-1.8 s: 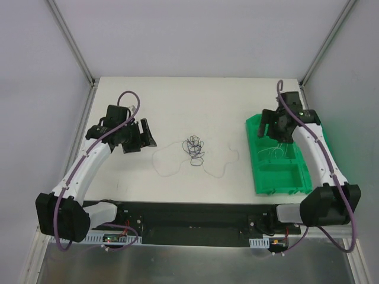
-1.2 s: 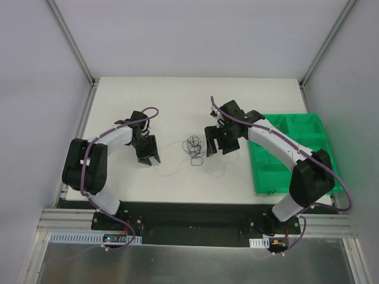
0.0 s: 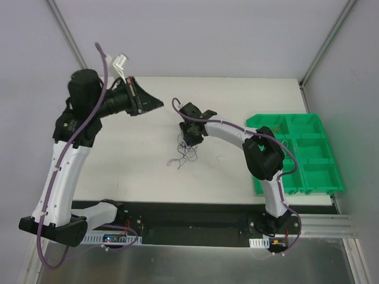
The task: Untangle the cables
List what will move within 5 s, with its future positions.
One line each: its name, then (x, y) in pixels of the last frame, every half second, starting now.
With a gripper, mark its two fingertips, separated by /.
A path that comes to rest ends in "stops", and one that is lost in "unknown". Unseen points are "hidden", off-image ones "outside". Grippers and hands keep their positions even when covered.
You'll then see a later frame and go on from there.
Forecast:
white cable: (179, 137) (137, 95) (178, 97) (184, 105) (193, 109) (196, 112) (195, 116) (197, 116) (200, 115) (201, 113) (201, 106)
dark purple cable: (187, 149) (117, 114) (181, 101) (176, 129) (188, 124) (191, 128) (184, 141) (186, 136) (191, 140) (193, 141) (195, 133)
black cable: (185, 153) (118, 116) (181, 102) (175, 131) (188, 125) (191, 129) (184, 142) (186, 138) (191, 142) (194, 143) (195, 134)
robot's left gripper: (163, 102)/(164, 102) (129, 39)/(130, 40) (170, 69)/(171, 68) (185, 73)/(186, 72) (190, 80)/(191, 79) (193, 81)/(193, 81) (196, 87)/(196, 87) (199, 88)/(199, 88) (204, 81)/(205, 80) (204, 80)/(205, 80) (206, 71)/(207, 70)
robot's right gripper: (186, 146)/(191, 145) (199, 140)/(209, 139) (187, 122)/(200, 119) (201, 110)/(214, 111) (196, 119)/(208, 118) (211, 111)/(219, 112) (197, 120)/(204, 121) (191, 123)/(196, 122) (189, 125)/(196, 124) (190, 124)/(197, 123) (186, 139)/(187, 139)

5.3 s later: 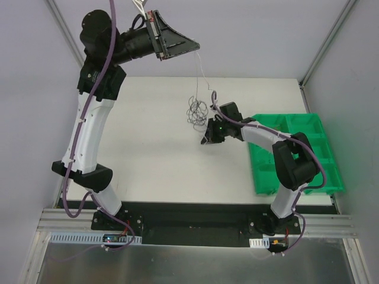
white cable: (201, 92) (200, 100) (202, 136) (200, 160) (201, 159) (202, 159) (147, 147) (104, 137) (112, 146) (137, 154) (147, 155)
dark purple cable: (197, 112) (192, 119) (190, 129) (188, 136) (187, 136) (187, 136) (182, 135) (178, 130) (198, 111) (239, 93) (252, 87)
black cable: (197, 114) (192, 122) (190, 131) (188, 137) (187, 138) (187, 138) (161, 146) (136, 141) (143, 141) (185, 137) (202, 137)
robot's left gripper: (199, 43)/(199, 43) (201, 47)/(202, 46) (200, 98)/(200, 98) (193, 115)/(194, 114) (194, 116)/(195, 115) (194, 114)/(194, 114) (98, 109)/(99, 109) (77, 105)/(79, 105) (106, 128)/(107, 128) (142, 146)/(143, 146) (150, 139)/(159, 136)
robot's right gripper: (202, 142)/(202, 142) (208, 125)/(216, 125) (212, 131)/(219, 132) (202, 124)/(210, 126) (191, 135)/(196, 136) (190, 132)/(190, 132) (238, 114)/(238, 114) (242, 109)/(242, 109) (259, 55)/(259, 55) (306, 8)/(306, 8) outside

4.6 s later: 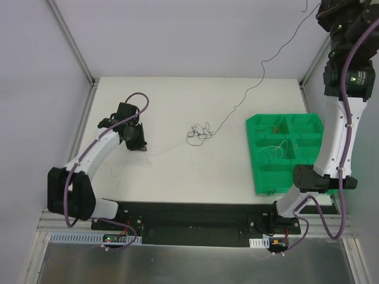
white cable: (145, 154) (148, 155) (150, 156) (151, 157) (148, 160) (148, 161) (151, 163) stops
dark purple cable: (252, 89) (252, 86) (252, 84) (252, 84) (301, 87) (337, 92) (326, 99) (320, 112) (326, 128) (329, 149) (318, 137)
black cable: (199, 134) (203, 139) (207, 144) (203, 143) (152, 136) (157, 135) (163, 138) stops
robot's left gripper: (145, 149)/(146, 149) (152, 133)/(166, 130) (200, 135)/(213, 139) (200, 143)/(200, 143) (146, 138)/(147, 138) (152, 137)/(154, 136) (158, 142)/(161, 141) stops

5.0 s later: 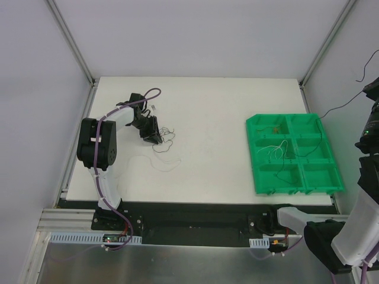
white cable: (151, 163) (151, 163) (151, 163) (151, 163) (151, 163) (151, 163) (155, 161) (155, 161) (155, 161) (156, 160) (157, 159)
dark purple cable: (317, 136) (308, 157) (284, 172) (279, 176) (276, 179) stops
black cable: (164, 138) (164, 138) (164, 138) (164, 138) (164, 138) (164, 138) (170, 134) (171, 134) (172, 134) (173, 134) (176, 132)
robot's left gripper: (159, 143)/(162, 141) (159, 143)/(162, 142) (159, 144)/(163, 143) (158, 144)/(162, 143) (154, 139)/(168, 137) (141, 141)/(153, 139) (163, 142)/(164, 142) (168, 137)/(177, 136) (171, 158)/(182, 156) (165, 162)/(177, 158) (180, 159)/(181, 159)
robot's right gripper: outside (367, 89)/(367, 89) (302, 143)/(302, 143) (286, 168)/(286, 168) (275, 172)/(286, 179) (261, 148)/(277, 154) (225, 145)/(239, 146) (211, 145)/(224, 146) (206, 140)/(219, 142) (210, 145)/(223, 146) (212, 146)/(225, 146)

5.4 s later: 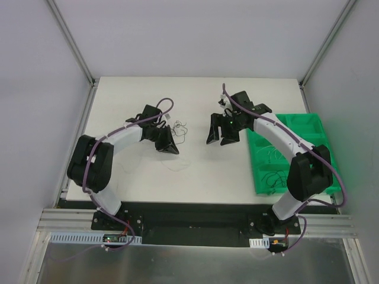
white cable: (159, 157) (166, 150) (172, 140) (155, 112) (189, 110) (199, 115) (203, 110) (207, 105) (198, 83) (188, 85) (185, 87)
black cable: (178, 131) (176, 137) (172, 142) (171, 109) (167, 117) (207, 117) (206, 122) (206, 128) (199, 147) (201, 146) (201, 145)
robot's left gripper: (178, 152)/(179, 152) (176, 148)/(177, 148) (187, 131)/(188, 131) (155, 67)/(156, 68) (188, 79)/(189, 79) (199, 89)/(199, 89) (202, 91)/(202, 91) (206, 88)/(206, 88) (200, 54)/(200, 54) (186, 52)/(186, 52) (184, 58)/(185, 57)
robot's right gripper: (207, 143)/(220, 144) (186, 133)/(198, 138) (180, 143)/(181, 143) (212, 143)/(213, 143) (195, 119)/(206, 122) (190, 125)/(203, 127) (186, 120)/(199, 118) (182, 118)/(193, 112) (193, 131)/(197, 131) (209, 135)/(222, 135) (200, 124)/(211, 119)

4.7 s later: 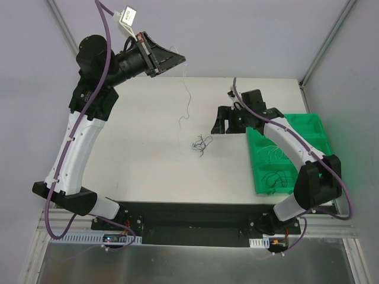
white cable: (184, 86) (186, 88) (188, 92) (190, 96) (213, 99) (217, 98) (232, 101) (278, 125) (285, 132) (281, 133) (285, 145)
black cable: (201, 145) (201, 145) (201, 145) (201, 145) (201, 154) (218, 236) (226, 240) stops
robot's left gripper: (184, 56)/(185, 56) (186, 58)/(186, 58) (185, 58)/(186, 58) (184, 65)/(185, 65) (178, 88)/(186, 84) (192, 112)/(199, 111) (192, 117)/(200, 118) (210, 167)/(215, 178) (221, 196)/(222, 205) (233, 216)/(233, 228) (239, 224)/(239, 237)
robot's right gripper: (212, 132)/(225, 132) (188, 124)/(197, 116) (181, 116)/(186, 110) (183, 114)/(183, 114) (222, 73)/(222, 73) (220, 56)/(220, 56) (240, 63)/(240, 63) (301, 71)/(301, 71) (305, 72)/(305, 72) (303, 78)/(303, 78) (310, 85)/(310, 85)

